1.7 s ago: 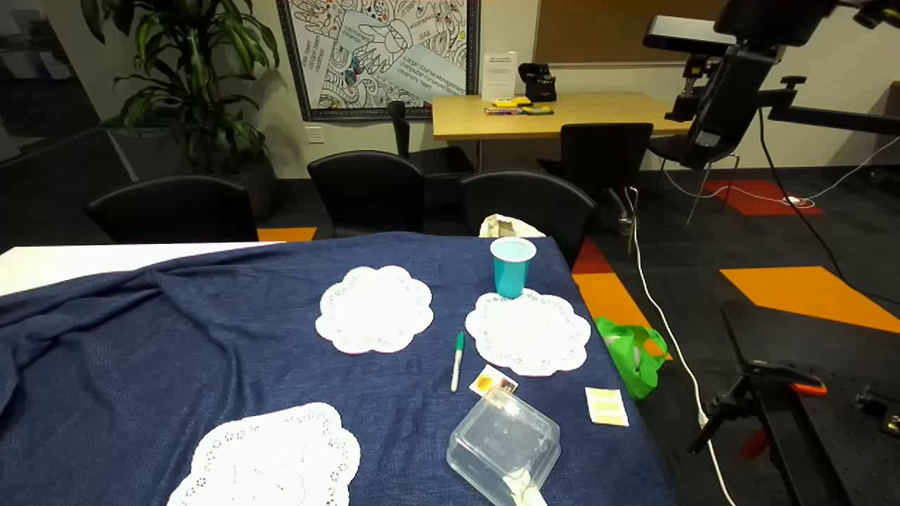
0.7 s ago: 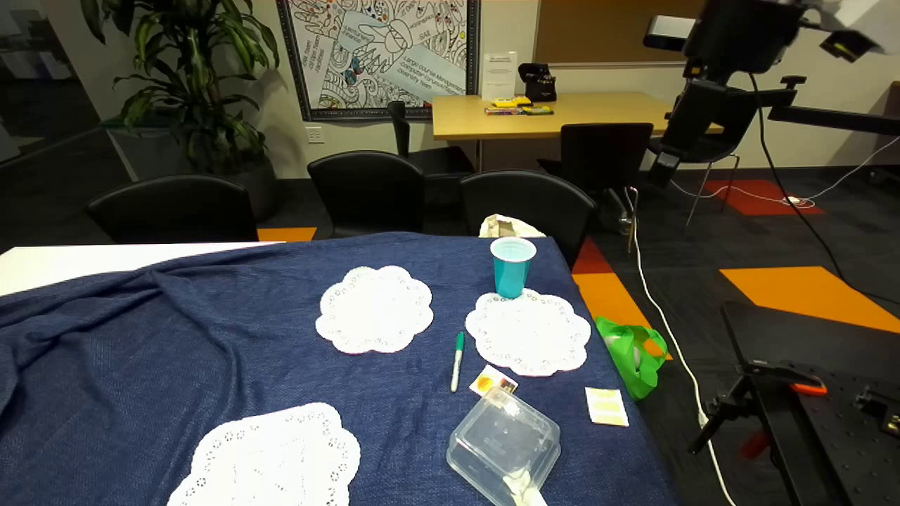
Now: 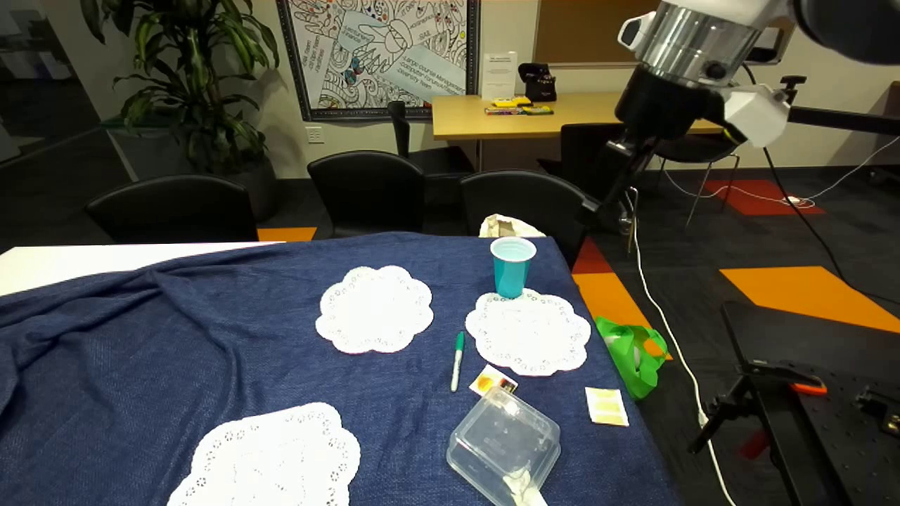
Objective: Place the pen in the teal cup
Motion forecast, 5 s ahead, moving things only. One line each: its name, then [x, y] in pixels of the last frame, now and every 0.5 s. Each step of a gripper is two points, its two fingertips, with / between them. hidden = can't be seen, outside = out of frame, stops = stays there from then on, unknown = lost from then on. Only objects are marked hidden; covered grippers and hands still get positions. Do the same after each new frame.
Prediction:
gripper: [607, 200]/[581, 222] [573, 233]/[542, 252] [556, 247]/[524, 266] [551, 255]/[515, 271] [534, 286]/[491, 295] [525, 312]/[479, 318] [517, 325]/[469, 325] stops

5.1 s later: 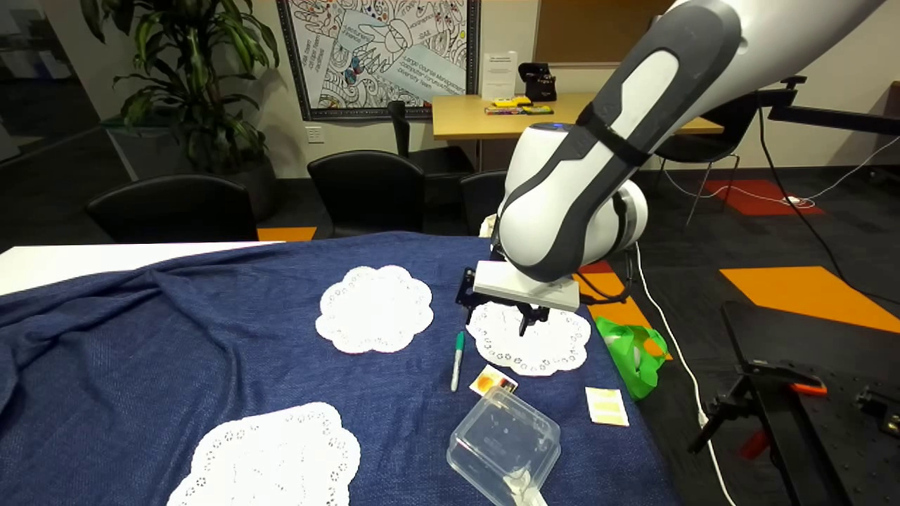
green-capped marker pen: [457, 361] [457, 361] [457, 361] [457, 361] [457, 361] [457, 361] [456, 361] [454, 358] [457, 348] [479, 318] [495, 296]
gripper: [519, 330]/[471, 320] [512, 325]/[466, 315] [497, 323]/[452, 312] [473, 330]/[428, 319] [465, 364]/[418, 353] [470, 367]/[431, 357] [466, 369]/[441, 363] [455, 368]/[449, 366] [457, 358]/[451, 357] [478, 330]/[472, 328] [495, 303]/[488, 302]

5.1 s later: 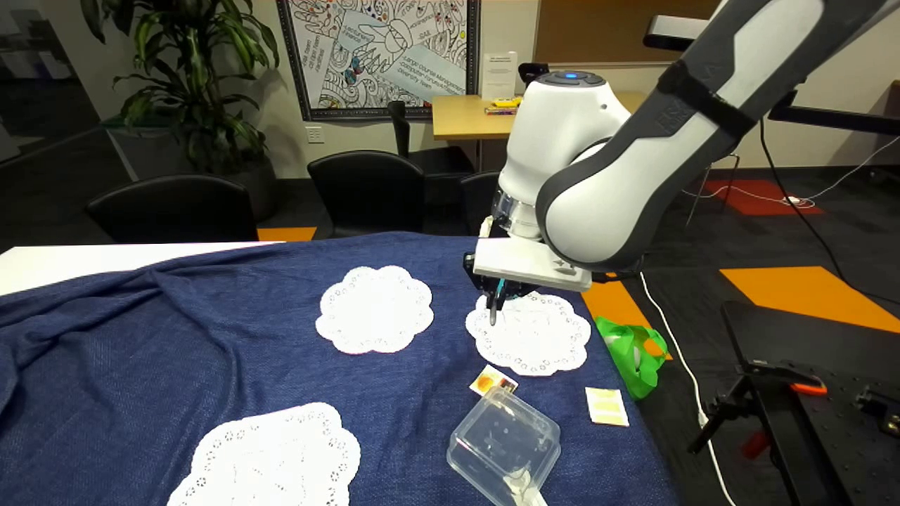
green-capped marker pen: [498, 292] [521, 283] [551, 270] [579, 242] [587, 220] [585, 201] [575, 191] [562, 184] [545, 193] [527, 206] [522, 218]
gripper: [497, 303]/[490, 302] [519, 298]/[513, 296] [545, 286]/[539, 283] [574, 264]/[569, 262] [577, 244]/[572, 242] [579, 248]/[574, 246] [581, 228]/[576, 227] [560, 202]/[554, 201] [536, 204]/[530, 202] [523, 222]/[518, 220] [519, 234]/[514, 233]

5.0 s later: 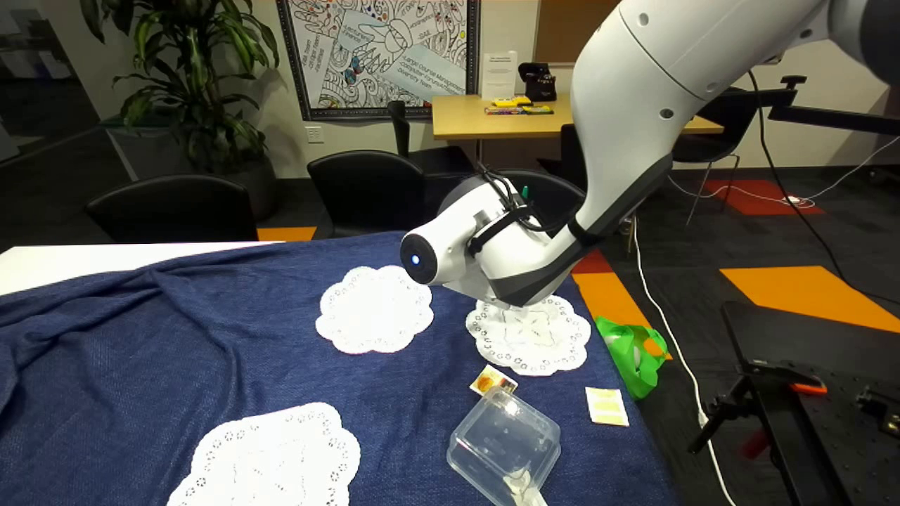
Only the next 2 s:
gripper: [519, 234]/[514, 233] [516, 247]/[501, 242] [523, 254]/[490, 243] [526, 258]/[491, 244] [552, 239]/[516, 221]

